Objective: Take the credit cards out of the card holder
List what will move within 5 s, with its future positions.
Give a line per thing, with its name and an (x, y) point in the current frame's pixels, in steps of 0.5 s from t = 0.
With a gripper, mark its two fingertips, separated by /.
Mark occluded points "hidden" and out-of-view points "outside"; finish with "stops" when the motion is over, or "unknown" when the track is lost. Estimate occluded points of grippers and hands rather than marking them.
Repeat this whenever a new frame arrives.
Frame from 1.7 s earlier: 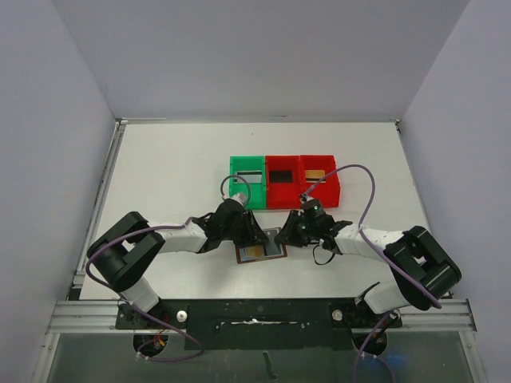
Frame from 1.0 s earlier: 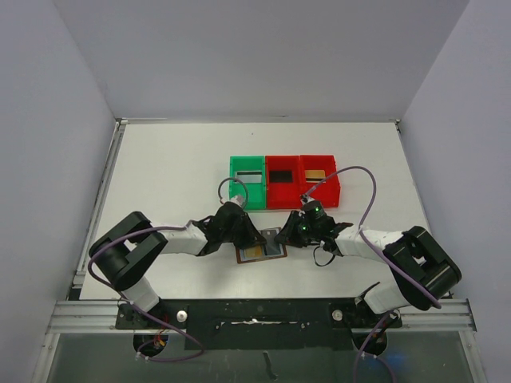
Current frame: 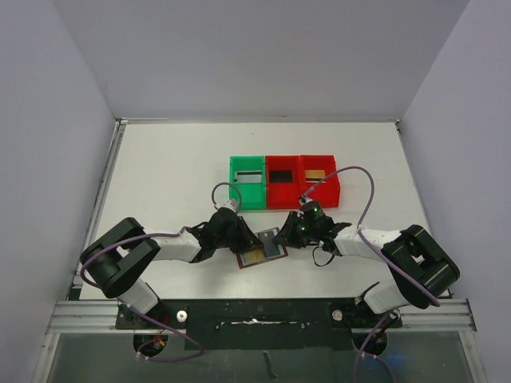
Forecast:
black credit card: (270, 244) (270, 244) (268, 244) (265, 245) (265, 245) (264, 246) (257, 242) (252, 232) (257, 227) (261, 227) (262, 226)
robot's left gripper: (262, 245)/(263, 244) (263, 245)/(263, 245) (261, 246)/(261, 246) (259, 247)/(259, 247) (259, 247)/(259, 247) (262, 247)/(264, 245) (257, 245)/(257, 245) (245, 233)/(245, 233) (253, 228)/(253, 228) stops
robot's right gripper: (275, 241)/(276, 241) (275, 241)/(277, 242) (275, 241)/(277, 241) (273, 240)/(277, 241) (268, 241)/(271, 241) (267, 241)/(269, 242) (272, 241)/(275, 242) (280, 214)/(291, 216) (271, 215)/(278, 215) (260, 219)/(264, 218) (263, 226)/(263, 225)

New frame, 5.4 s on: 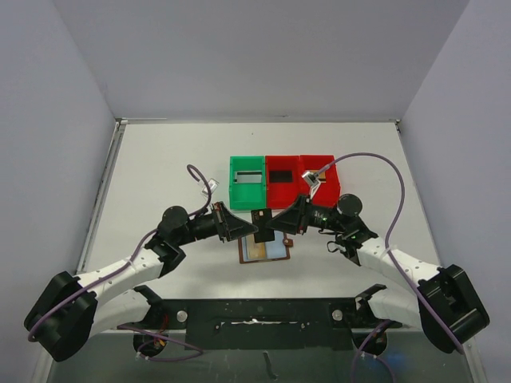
black credit card: (263, 226) (264, 227) (292, 188) (286, 180) (281, 176) stops
robot's left gripper: (258, 228)/(258, 228) (255, 227)/(258, 228) (228, 228)/(239, 224) (216, 230)/(230, 225) (212, 229)/(227, 224) (208, 227)/(223, 222) stops
robot's right gripper: (265, 223)/(266, 222) (268, 223)/(268, 223) (294, 188)/(294, 188) (297, 179)/(297, 179) (288, 167)/(288, 167) (285, 168)/(285, 168) (282, 170)/(282, 170) (281, 171)/(282, 171) (281, 175)/(282, 171) (280, 176)/(281, 169) (281, 158)/(289, 149)

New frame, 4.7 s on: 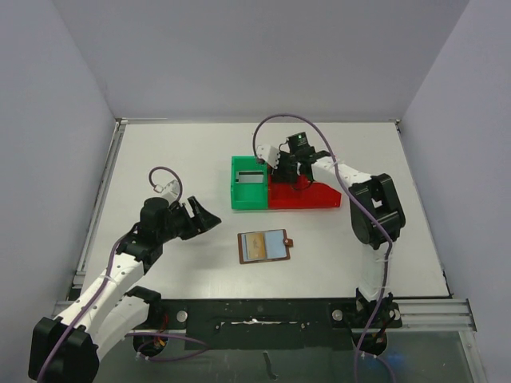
robot's left gripper: (207, 225)/(220, 219) (207, 226)/(219, 221) (213, 229)/(224, 222) (219, 230)/(229, 223) (233, 234)/(240, 230) (242, 236)/(247, 233) (246, 241)/(251, 239) (244, 246)/(250, 244) (242, 247)/(246, 246) stops
robot's right gripper: (279, 173)/(281, 166) (289, 161)/(303, 151) (284, 211)/(296, 214) (269, 218)/(278, 222) (260, 232)/(266, 234) (260, 235)/(265, 237) (260, 239)/(264, 240) (259, 241)/(262, 242) (258, 242)/(261, 243) (259, 244)/(259, 244) (268, 243)/(268, 243)

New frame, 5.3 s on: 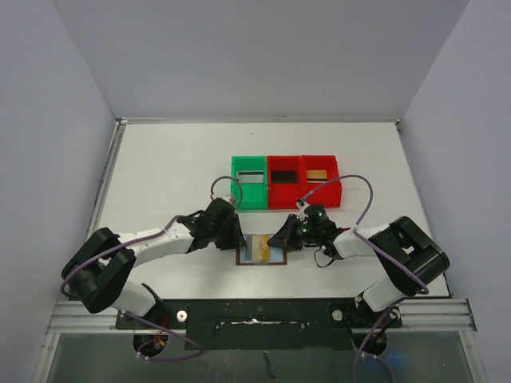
gold credit card: (260, 248) (261, 248) (261, 248) (260, 248) (262, 248) (264, 247) (270, 244) (267, 250) (264, 250) (265, 249) (275, 242)
robot's left gripper: (243, 246)/(246, 245) (255, 241)/(255, 241) (253, 247)/(253, 247) (253, 247)/(253, 247) (253, 247)/(253, 247) (252, 247)/(252, 247) (247, 248)/(247, 248) (248, 241)/(250, 241) (257, 247)/(257, 247) stops

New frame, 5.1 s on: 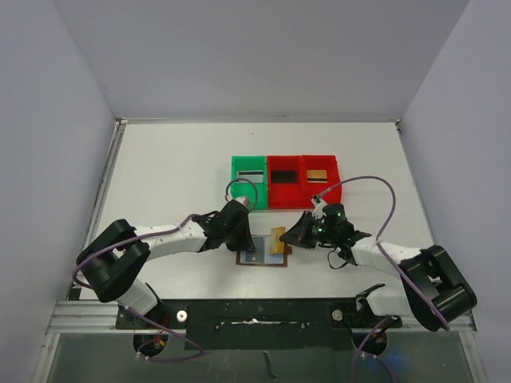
gold credit card: (277, 240) (294, 201) (291, 183) (275, 186) (273, 185) (292, 181) (308, 178) (311, 178) (311, 179) (311, 180) hidden
robot's left gripper: (254, 248)/(254, 248) (251, 238)/(255, 238) (228, 231)/(234, 229) (221, 231)/(227, 228) (219, 231)/(226, 229) (216, 232)/(225, 228) (214, 230)/(223, 226) (211, 229)/(220, 226) (209, 230)/(218, 226) stops
robot's right gripper: (280, 239)/(280, 239) (298, 200)/(298, 200) (294, 181)/(294, 181) (274, 182)/(274, 182) (276, 181)/(276, 181) (313, 163)/(313, 163) (316, 178)/(316, 178) (318, 179)/(318, 179) (315, 173)/(315, 173) (311, 172)/(311, 171) (310, 176)/(311, 173)

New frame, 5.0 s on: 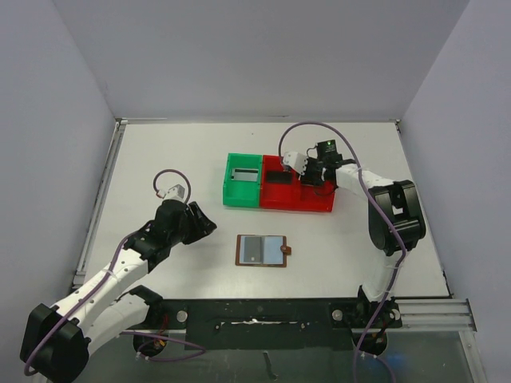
robot's left gripper: (206, 229)/(215, 225) (206, 230)/(215, 226) (208, 230)/(217, 226) (211, 228)/(219, 224) (208, 226)/(217, 221) (208, 228)/(216, 223) (208, 229)/(216, 224) (211, 228)/(219, 223) (224, 235)/(231, 232) (237, 246)/(243, 244) (244, 250)/(248, 248)
robot's right gripper: (310, 176)/(311, 173) (310, 180)/(312, 174) (310, 162)/(317, 156) (283, 183)/(294, 182) (255, 231)/(270, 230) (253, 236)/(265, 236) (252, 238)/(261, 239) (256, 241)/(260, 242) (260, 241)/(260, 241) stops

